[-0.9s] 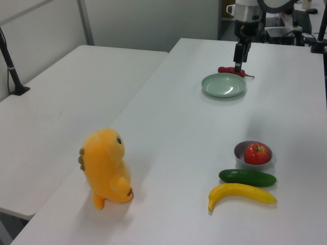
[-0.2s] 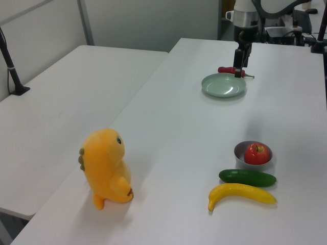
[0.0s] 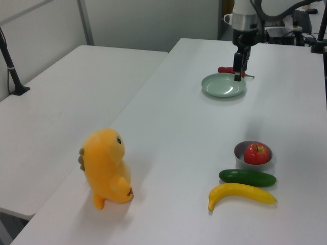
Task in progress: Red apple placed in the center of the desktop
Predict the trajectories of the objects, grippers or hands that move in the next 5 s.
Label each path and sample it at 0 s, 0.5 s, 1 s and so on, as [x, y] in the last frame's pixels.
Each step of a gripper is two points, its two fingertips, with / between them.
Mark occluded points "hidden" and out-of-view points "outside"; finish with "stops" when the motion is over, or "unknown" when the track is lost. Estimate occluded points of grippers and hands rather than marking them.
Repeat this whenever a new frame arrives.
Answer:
red apple: [257, 155] [257, 155] [257, 155] [257, 155] [257, 155] [257, 156] [257, 156] [253, 147] [240, 128] [216, 107] [206, 105]
gripper: [243, 71]/[238, 81] [244, 82]/[239, 93] [249, 104]/[247, 118] [257, 123]/[259, 139] [255, 140]/[258, 157] [255, 146]/[259, 161] [255, 148]/[258, 160] [254, 141]/[257, 154] [243, 118]/[244, 129] [217, 96]/[212, 104] [207, 94]/[200, 101]

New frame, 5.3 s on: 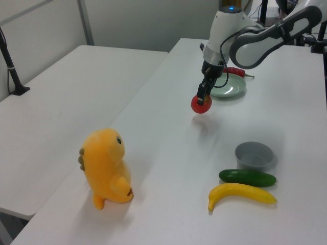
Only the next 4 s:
red apple: [201, 104] [207, 109] stops
gripper: [206, 97]/[200, 104] [212, 101]/[206, 110] [214, 101]/[207, 112] [214, 99]/[206, 111] [212, 85]/[200, 94] [231, 67]/[222, 79] [240, 64]/[231, 75] [241, 66]/[232, 76] [241, 66]/[232, 77]

